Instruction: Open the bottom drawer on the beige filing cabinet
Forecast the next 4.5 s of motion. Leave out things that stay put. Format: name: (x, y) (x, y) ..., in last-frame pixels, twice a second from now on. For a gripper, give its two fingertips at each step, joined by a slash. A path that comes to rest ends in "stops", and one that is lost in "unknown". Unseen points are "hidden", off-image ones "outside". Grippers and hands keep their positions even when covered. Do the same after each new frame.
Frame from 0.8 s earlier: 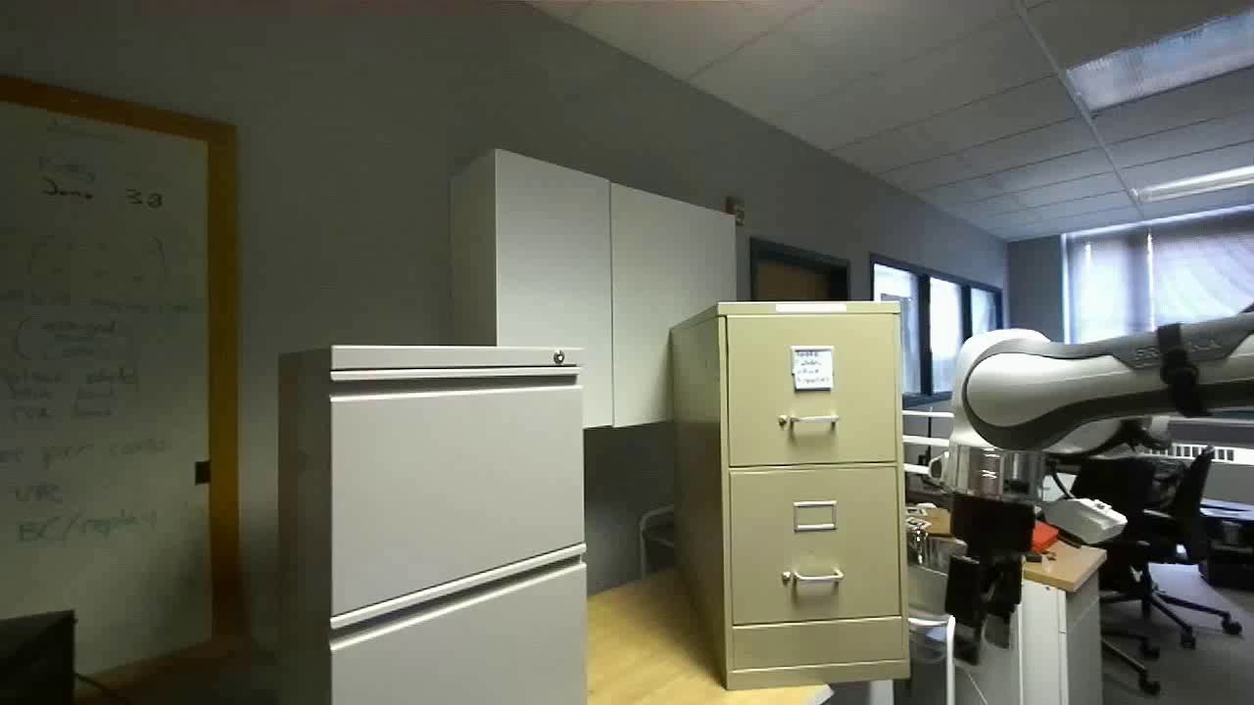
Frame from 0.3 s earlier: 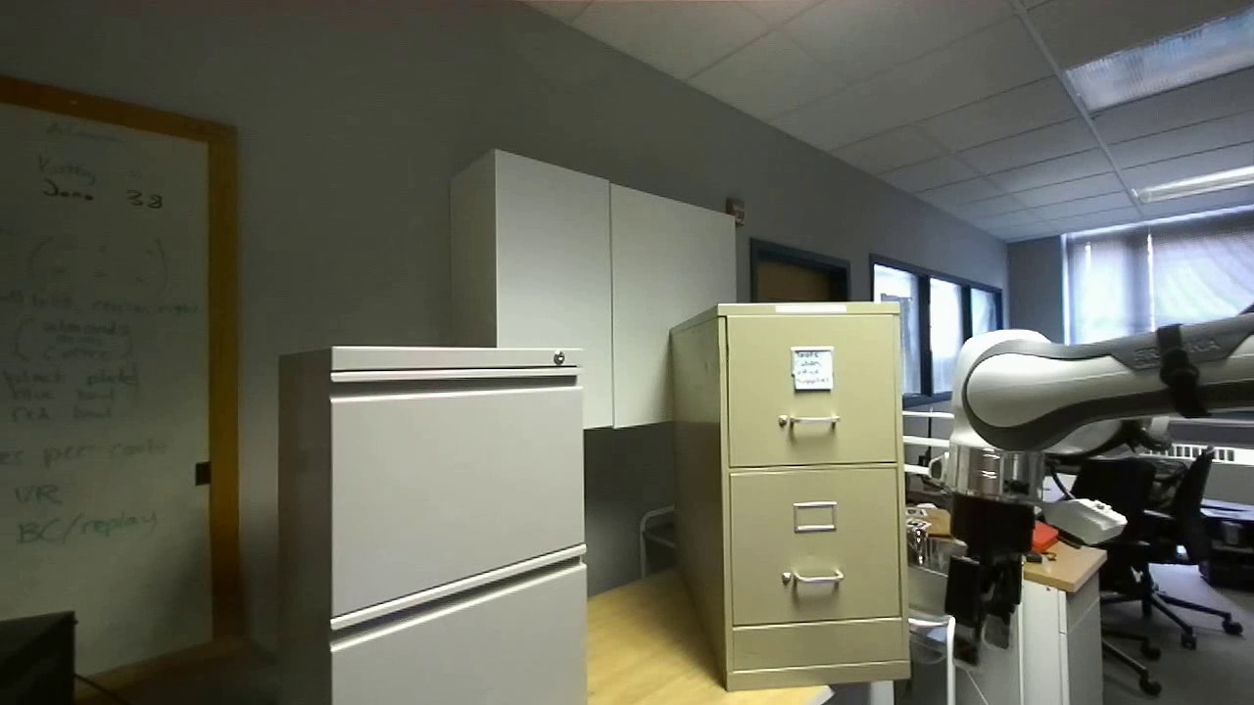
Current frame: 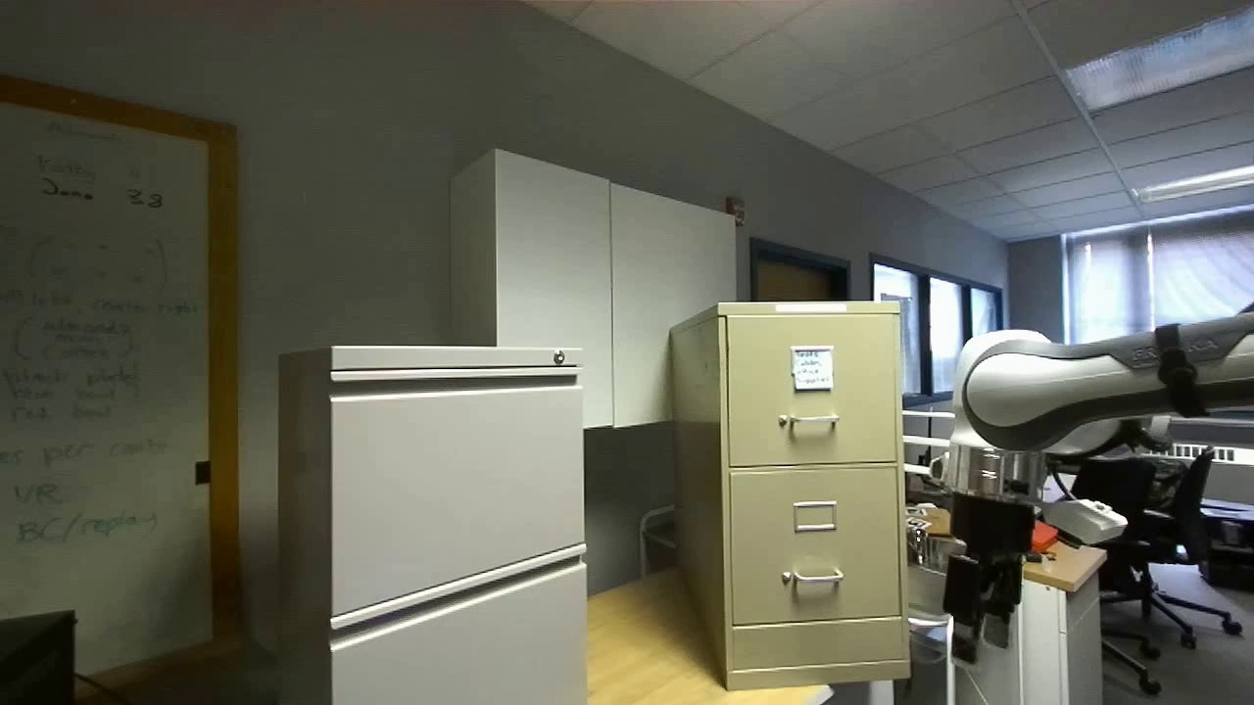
gripper: (995, 644)/(966, 658) (970, 627)/(927, 622) (894, 596)/(849, 564) (840, 612)/(804, 571) (840, 635)/(807, 590) (849, 630)/(824, 582) (836, 618)/(817, 571) (845, 609)/(826, 563) (837, 605)/(817, 561) (818, 604)/(808, 583)

